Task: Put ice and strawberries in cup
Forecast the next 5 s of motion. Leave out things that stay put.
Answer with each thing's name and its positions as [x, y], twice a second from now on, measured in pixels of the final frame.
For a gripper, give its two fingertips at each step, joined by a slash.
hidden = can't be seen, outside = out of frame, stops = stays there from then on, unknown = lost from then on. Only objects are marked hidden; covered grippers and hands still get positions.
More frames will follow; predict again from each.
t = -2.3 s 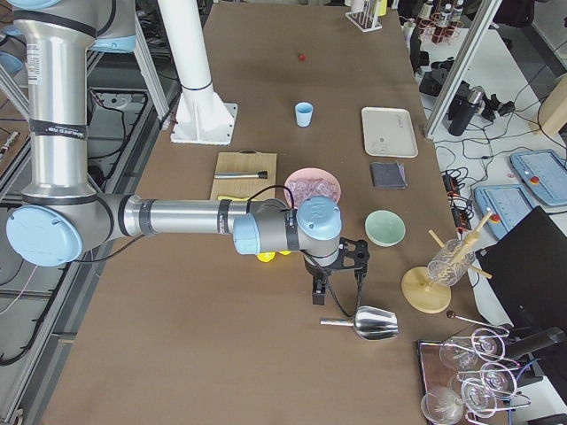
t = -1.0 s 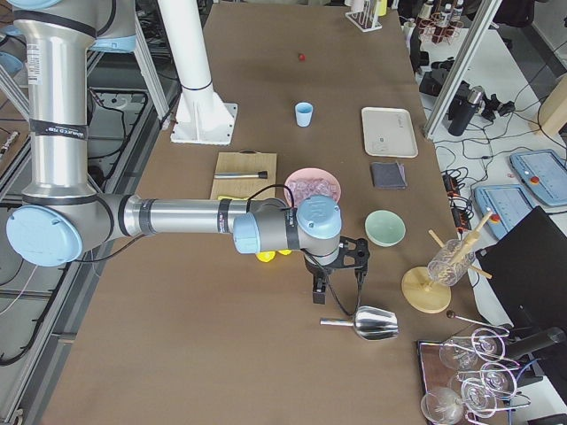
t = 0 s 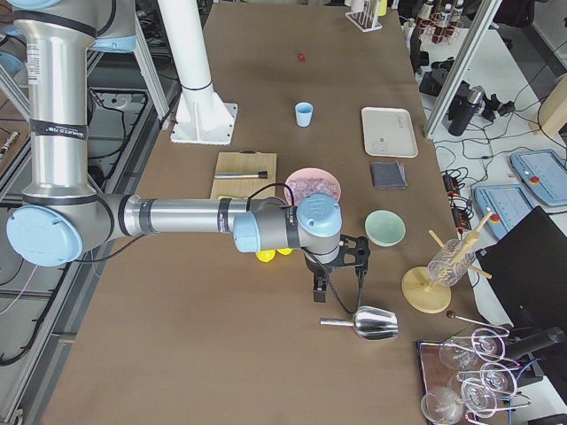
robot's left gripper: outside outside outside outside outside outside/[316, 1] outside/[320, 0] outside/[321, 1] stops
robot's right gripper: [324, 264]/[321, 295] [320, 263]/[317, 295] [317, 263]/[314, 295] [313, 260]/[308, 291] [312, 257]/[307, 288] [312, 254]/[309, 284] [312, 253]/[309, 283] [315, 248]/[313, 278] [330, 217]/[330, 244] [331, 182]/[332, 206] [320, 170]/[323, 192]

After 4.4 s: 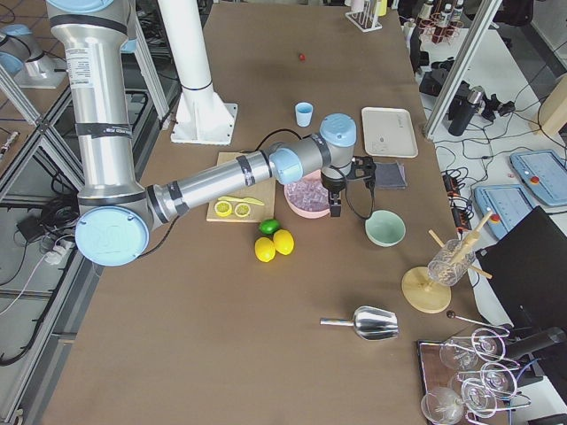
clear ice cube: [315, 200] [315, 200] [315, 200] [315, 200] [315, 200] [315, 200] [315, 200] [315, 200] [315, 199] [316, 194] [317, 180]
robot's right gripper: [331, 189]/[333, 214] [322, 172]/[325, 194] [316, 168]/[317, 189] [312, 175]/[313, 194] [310, 179]/[311, 196] [309, 179]/[311, 198] [311, 184]/[312, 202] [312, 185]/[313, 202] [314, 190]/[314, 197] [316, 190]/[316, 195] [317, 174]/[318, 180]

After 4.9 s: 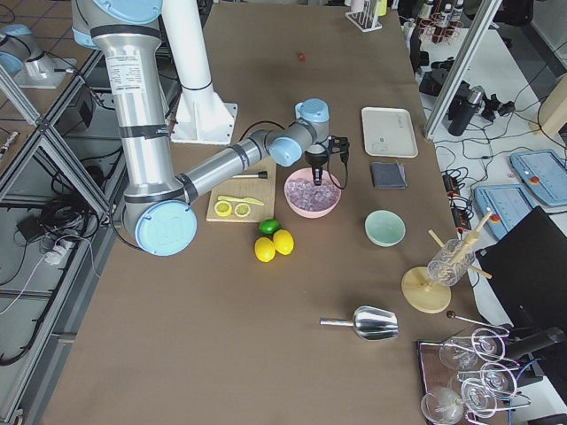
clear ice cube: [317, 185] [317, 156] [316, 128] [313, 117] [308, 110] [304, 104] hidden hidden hidden hidden hidden
robot's right gripper: [317, 179]/[317, 184] [319, 151]/[320, 157] [318, 122]/[318, 128] [311, 102]/[312, 108] [305, 96]/[305, 101] [306, 97]/[306, 102] [306, 99]/[306, 105] [306, 90]/[306, 105] [314, 91]/[312, 108] [320, 115]/[320, 133] [319, 139]/[318, 157]

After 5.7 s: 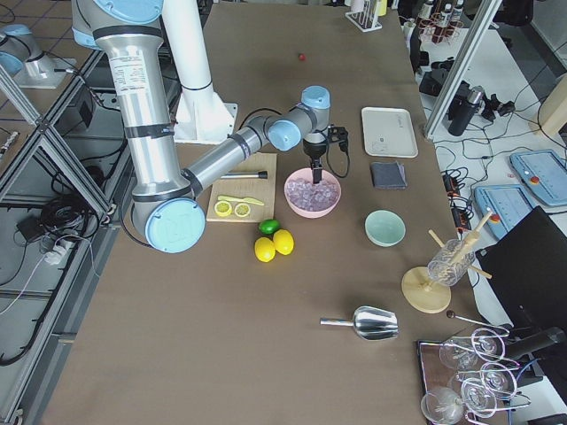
clear ice cube: [309, 201] [309, 201] [309, 201] [309, 201] [309, 201] [310, 200] [310, 200] [317, 187] [324, 173] [319, 153] [312, 130]
robot's left gripper: outside/[334, 5] outside/[334, 6] outside/[335, 6] outside/[336, 6] outside/[336, 6] outside/[336, 7] [339, 1]/[337, 9] [343, 2]/[341, 9] stops
robot's right gripper: [312, 163]/[315, 181] [311, 175]/[315, 193] [308, 181]/[312, 199] [304, 183]/[309, 200] [303, 185]/[308, 202] [304, 187]/[308, 204] [306, 192]/[308, 201] [311, 189]/[313, 198] [320, 171]/[323, 181] [321, 132]/[323, 142] [312, 105]/[313, 115]

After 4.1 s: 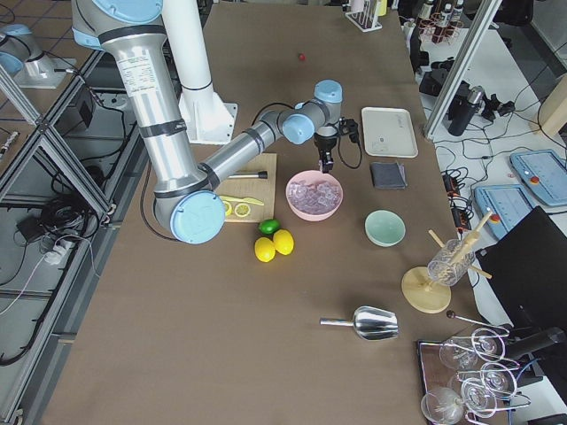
clear ice cube: [325, 171] [318, 148] [311, 125] [306, 109] hidden hidden hidden hidden hidden hidden hidden
robot's left gripper: [345, 3]/[343, 10] [345, 4]/[343, 11] [346, 5]/[344, 12] [346, 5]/[344, 12] [347, 5]/[345, 12] [349, 5]/[347, 12] [350, 5]/[349, 12] [341, 20]/[341, 26] [318, 33]/[316, 39] [309, 41]/[307, 49] [305, 47]/[302, 55]
robot's right gripper: [321, 165]/[324, 174] [320, 124]/[321, 134] [311, 103]/[311, 112] [307, 99]/[307, 108] [307, 97]/[307, 106] [307, 93]/[307, 107] [314, 89]/[312, 106] [324, 106]/[323, 124] [329, 117]/[326, 135] [328, 121]/[326, 140] [328, 121]/[326, 140]

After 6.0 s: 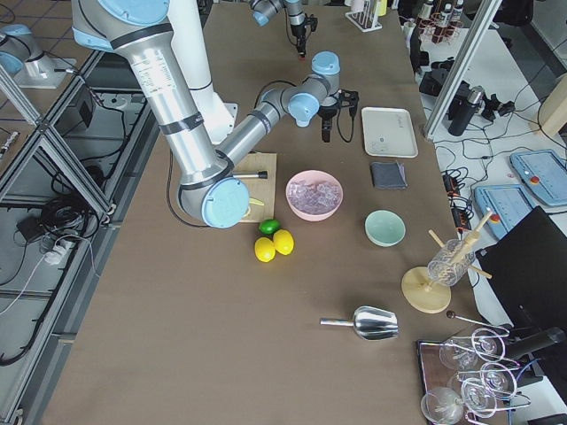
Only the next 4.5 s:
red strawberry: [301, 57] [306, 51] [310, 46] [310, 58] [309, 71] hidden hidden hidden hidden hidden
robot's left gripper: [302, 53]/[301, 57] [303, 53]/[302, 56] [310, 44]/[309, 46] [318, 47]/[317, 49] [309, 73]/[309, 75] [305, 93]/[305, 96] [307, 101]/[307, 103] [304, 103]/[304, 105] [305, 99]/[304, 105] [316, 81]/[315, 89]

